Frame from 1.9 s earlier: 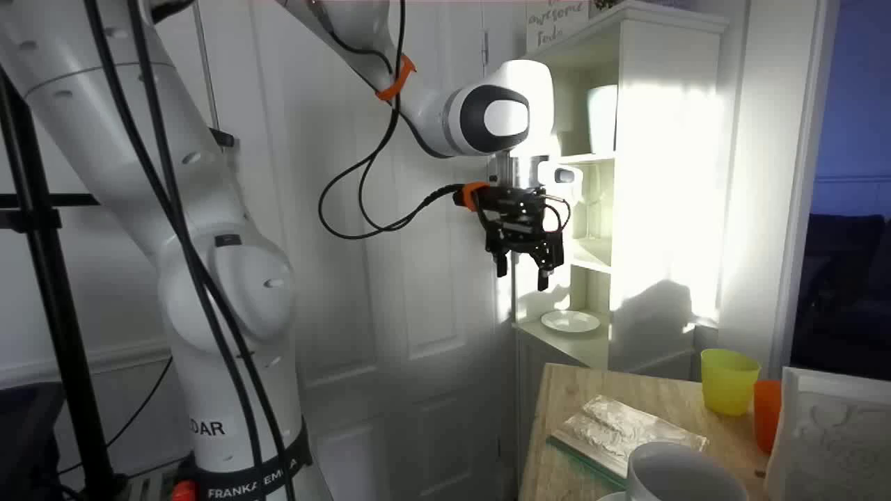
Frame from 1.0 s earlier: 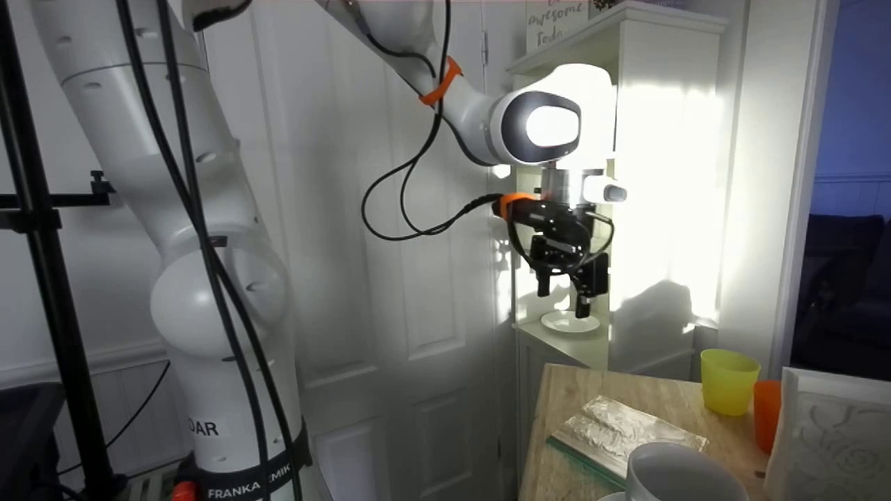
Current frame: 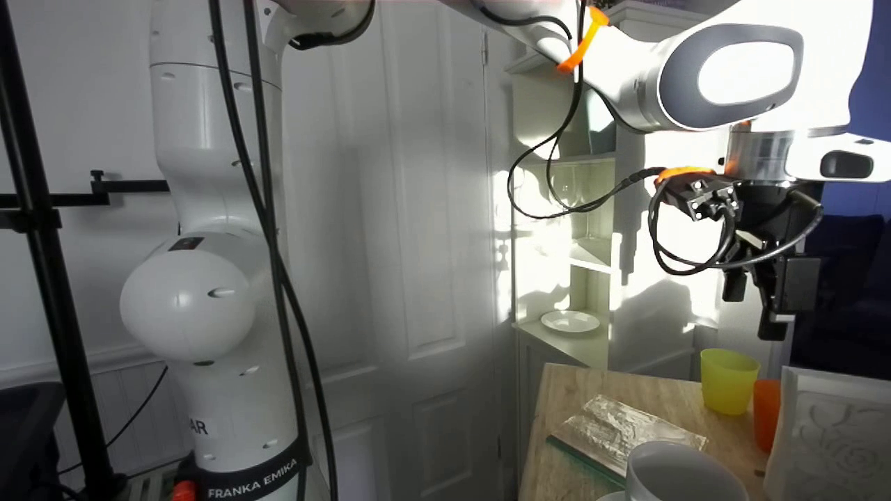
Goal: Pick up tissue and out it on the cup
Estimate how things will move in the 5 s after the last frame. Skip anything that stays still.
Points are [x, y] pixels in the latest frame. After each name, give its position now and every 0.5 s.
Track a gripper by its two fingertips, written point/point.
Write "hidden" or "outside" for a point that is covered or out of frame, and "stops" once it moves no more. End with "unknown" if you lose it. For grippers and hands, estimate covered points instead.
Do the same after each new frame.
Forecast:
gripper: [769, 339]/[733, 304] [786, 329]/[754, 295] [838, 329]/[794, 304] [839, 315]/[791, 309] [791, 322]/[755, 319] [773, 352]/[757, 349] [775, 359]/[762, 356] [781, 360]/[770, 358] [790, 364]/[781, 362] [793, 366]/[787, 365] [794, 363]/[793, 363]

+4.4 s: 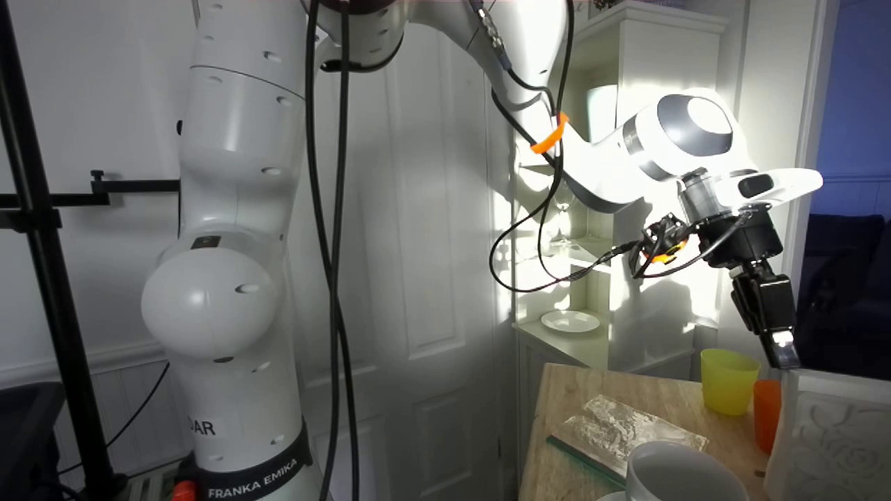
gripper: [793, 366]/[786, 365] [794, 363]/[792, 363] [796, 364]/[795, 363] [812, 363]/[806, 362] [816, 363]/[809, 362] [814, 363]/[806, 362] [809, 364]/[798, 364] [801, 363]/[795, 363] stops

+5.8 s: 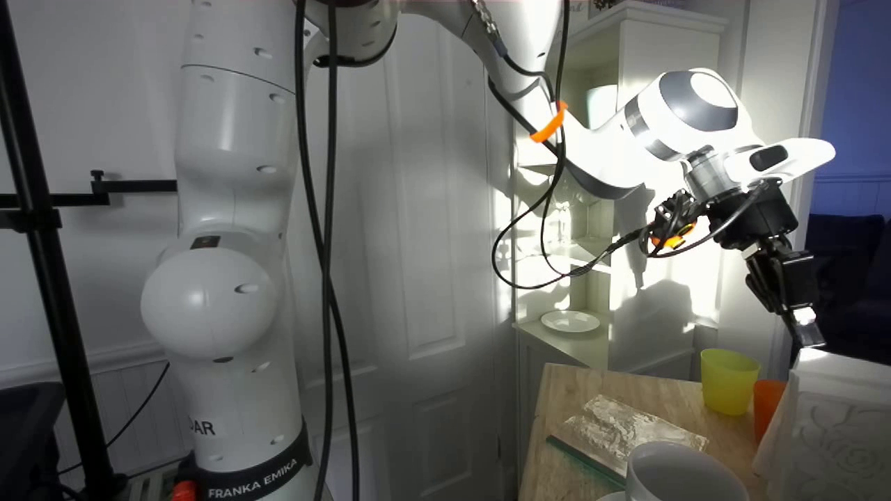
gripper: [815, 346]/[815, 346] [831, 324]/[831, 324] [826, 330]/[826, 330] [823, 339]/[822, 339] [827, 340]/[813, 341] [814, 342]/[807, 342] stops

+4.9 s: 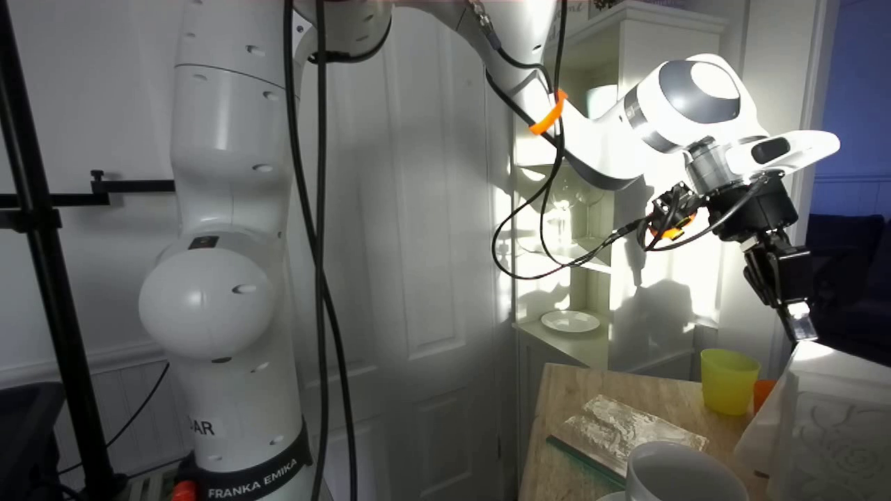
white paper tissue: [835, 429] [834, 419] [832, 406] [833, 399] [841, 374] [850, 343] [840, 313] [820, 263] [812, 290] [811, 366] [833, 438]
gripper: [809, 339]/[808, 339] [814, 331]/[813, 331] [833, 303]/[832, 303] [843, 298]/[842, 298] [873, 263]/[873, 263] outside [863, 195]/[863, 195] [841, 145]/[841, 146] [803, 166]/[803, 166] [854, 232]/[853, 232] outside

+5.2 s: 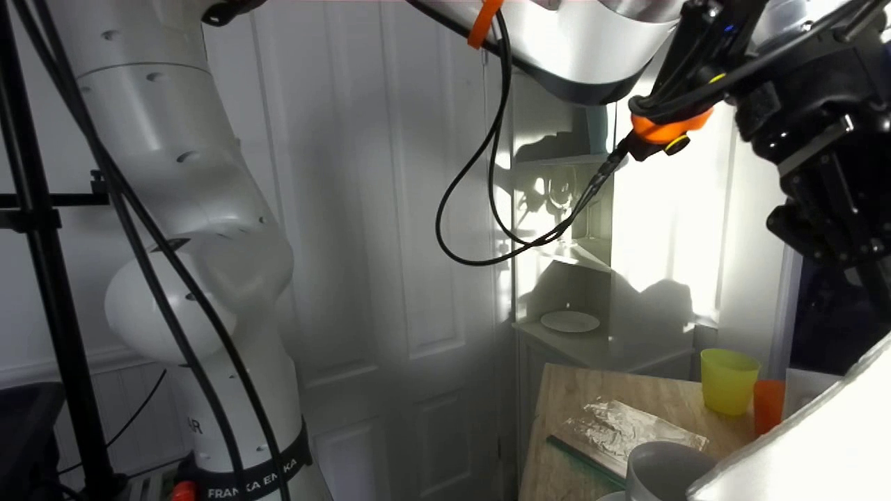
white paper tissue: [842, 466] [803, 464] [748, 448] [696, 433] [698, 435] [683, 437] [671, 445] [660, 453] [654, 460] [661, 462] [664, 462]
gripper: outside [854, 342]/[853, 342] [784, 309]/[783, 309] [714, 305]/[713, 306] [714, 306]/[713, 307] [681, 314]/[680, 314] [644, 335]/[644, 335] [648, 353]/[648, 353] [682, 385]/[681, 385] [705, 377]/[705, 377] [730, 379]/[730, 379]

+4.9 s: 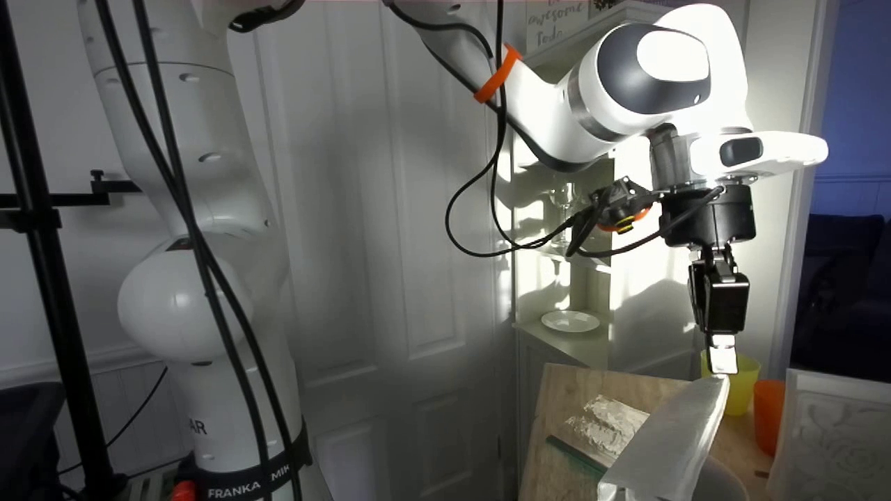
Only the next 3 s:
white paper tissue: [664, 459] [665, 468] [670, 471] [675, 473] [679, 473] [682, 473] [687, 473]
gripper: [727, 373]/[726, 372] [751, 419]/[751, 418] [792, 484]/[792, 484] outside outside outside outside

